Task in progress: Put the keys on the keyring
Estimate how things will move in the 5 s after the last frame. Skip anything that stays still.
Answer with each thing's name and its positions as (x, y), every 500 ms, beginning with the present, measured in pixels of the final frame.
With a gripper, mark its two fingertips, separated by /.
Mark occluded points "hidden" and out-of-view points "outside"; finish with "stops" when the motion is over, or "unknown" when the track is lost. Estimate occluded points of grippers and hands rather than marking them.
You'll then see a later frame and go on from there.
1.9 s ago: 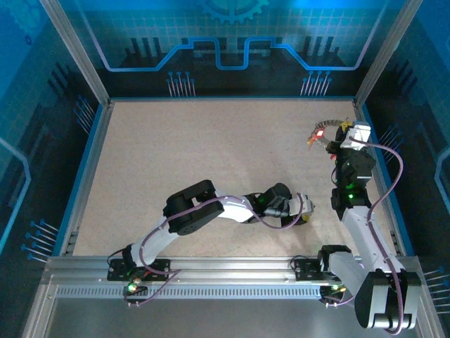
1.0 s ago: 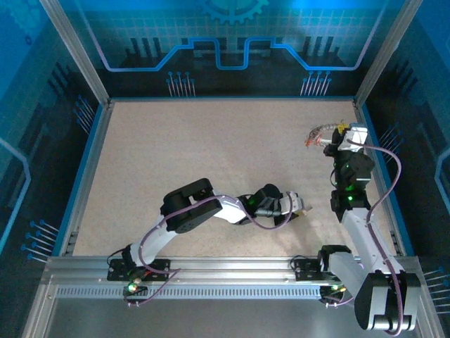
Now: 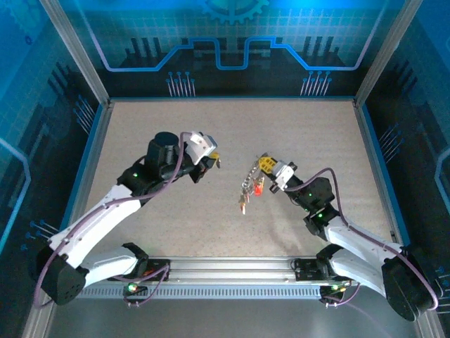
large metal keyring with red tags: (253, 180) (244, 187) (236, 194) (234, 201) (236, 199) (238, 196) (240, 196) (239, 195) (238, 195) stops
small key with yellow tag: (218, 162) (220, 172) (222, 182) (230, 191) (232, 189) (233, 188) (237, 186) (238, 186) (237, 186) (235, 186) hidden
robot's left gripper: (217, 156)/(217, 156) (214, 165)/(215, 166) (222, 179)/(223, 180) (231, 185)/(231, 186) (232, 185)/(232, 185) (232, 184)/(232, 184) (233, 174)/(234, 189) (235, 174)/(237, 184) (236, 177)/(237, 184) (235, 182)/(235, 185) (230, 179)/(230, 180)
robot's right gripper: (261, 158)/(261, 158) (240, 180)/(240, 180) (237, 186)/(237, 186) (237, 186)/(237, 186) (240, 183)/(240, 183) (241, 182)/(241, 182) (242, 180)/(242, 179) (242, 180)/(242, 180) (241, 182)/(241, 182) (239, 183)/(239, 183) (236, 181)/(236, 178)

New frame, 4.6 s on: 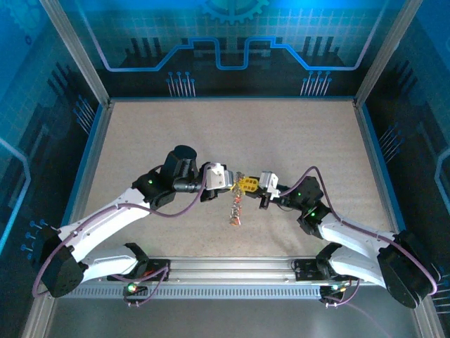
large metal keyring with red tags: (237, 197) (234, 197) (232, 196) (229, 198) (232, 198) (237, 197) (236, 199) (234, 200) (234, 199) (231, 198) (224, 199)
robot's left gripper: (234, 183)/(234, 184) (229, 180)/(230, 181) (227, 180)/(227, 181) (226, 181)/(226, 181) (221, 169)/(222, 184) (232, 172)/(234, 183) (233, 176)/(234, 188) (234, 181)/(235, 189) (232, 180)/(233, 187) (231, 183)/(232, 187) (225, 183)/(225, 184)

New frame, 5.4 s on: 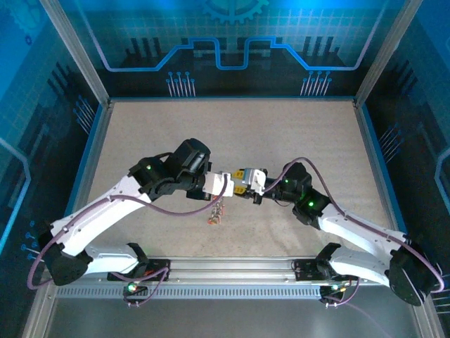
large metal keyring with red tags: (219, 199) (225, 197) (223, 197) (225, 196) (227, 195) (228, 194) (228, 194) (229, 196) (218, 197) (212, 197) (216, 198)
robot's left gripper: (219, 183)/(219, 183) (219, 183)/(219, 183) (220, 172)/(219, 185) (221, 175)/(223, 187) (224, 174)/(226, 184) (218, 174)/(220, 185) (225, 177)/(225, 183) (226, 181)/(226, 182) (215, 181)/(215, 181) (211, 181)/(211, 181) (215, 185)/(215, 185)
robot's right gripper: (230, 185)/(232, 177) (224, 184)/(225, 180) (225, 185)/(225, 185) (229, 181)/(229, 181) (231, 180)/(231, 180) (231, 180)/(231, 180) (231, 181)/(231, 181) (231, 182)/(231, 182) (224, 197)/(225, 189) (218, 192)/(220, 184) (217, 189)/(218, 184)

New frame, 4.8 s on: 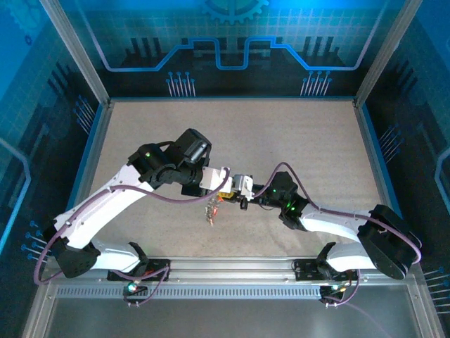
large metal keyring with red tags: (214, 198) (218, 197) (221, 196) (221, 196) (220, 197) (221, 195) (222, 193) (221, 193) (219, 194) (217, 194) (215, 195)
robot's left gripper: (213, 183)/(213, 184) (215, 186)/(215, 187) (207, 180)/(208, 191) (216, 174)/(218, 182) (219, 175)/(220, 182) (214, 179)/(216, 188) (216, 177)/(218, 187) (217, 179)/(218, 184) (216, 181)/(216, 181) (211, 178)/(211, 179) (211, 180)/(211, 181)
robot's right gripper: (217, 190)/(218, 184) (218, 187)/(218, 186) (223, 183)/(223, 183) (223, 184)/(223, 184) (223, 184)/(223, 184) (225, 181)/(225, 181) (223, 180)/(223, 180) (221, 180)/(221, 180) (220, 181)/(220, 181) (220, 180)/(222, 173) (217, 185)/(218, 178)

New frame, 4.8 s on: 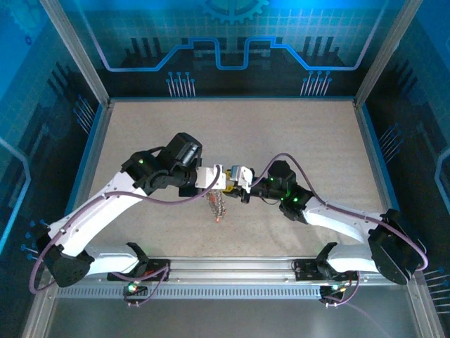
large metal keyring with red tags: (215, 195) (216, 194) (216, 194) (220, 195) (224, 196) (227, 193) (227, 191) (226, 192) (225, 192) (227, 191) (230, 187)
robot's left gripper: (210, 182)/(209, 182) (212, 181)/(212, 181) (213, 179)/(213, 180) (211, 175)/(212, 184) (219, 177)/(220, 181) (221, 178)/(221, 179) (219, 173)/(220, 180) (221, 176)/(221, 181) (221, 177)/(221, 178) (220, 176)/(220, 177) (226, 175)/(226, 176)
robot's right gripper: (218, 185)/(220, 178) (216, 184)/(217, 179) (216, 180)/(216, 180) (221, 182)/(221, 182) (225, 180)/(225, 180) (229, 177)/(229, 177) (228, 178)/(228, 178) (227, 179)/(227, 179) (227, 178)/(227, 178) (227, 176)/(227, 175) (229, 169)/(229, 169)

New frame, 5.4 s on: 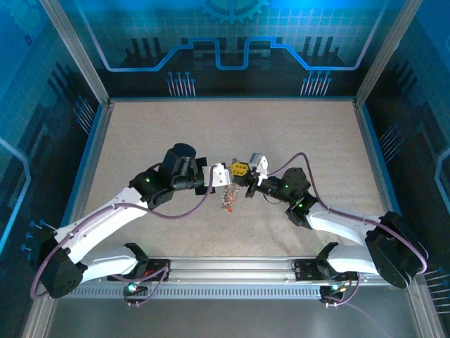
large metal keyring with red tags: (231, 186) (229, 187) (225, 191) (227, 193) (228, 194) (227, 194) (227, 195) (226, 196) (217, 193) (218, 201) (218, 199)
small key with yellow tag: (231, 178) (238, 184) (233, 180) (232, 182) (231, 183) (231, 184) (230, 185) (228, 186) (217, 185) (218, 190) (217, 190)
robot's left gripper: (227, 174)/(227, 174) (214, 174)/(215, 181) (220, 168)/(223, 181) (226, 172)/(227, 177) (226, 175)/(226, 178) (223, 176)/(223, 182) (223, 178)/(223, 183) (223, 182)/(223, 183) (212, 175)/(212, 175) (214, 187)/(214, 187) (218, 188)/(218, 188)
robot's right gripper: (229, 168)/(229, 167) (232, 168)/(232, 168) (230, 172)/(230, 172) (229, 176)/(229, 176) (229, 177)/(229, 177) (228, 178)/(229, 178) (227, 179)/(227, 179) (226, 179)/(226, 179) (225, 182)/(227, 175) (225, 188)/(225, 182) (225, 191)/(226, 185)

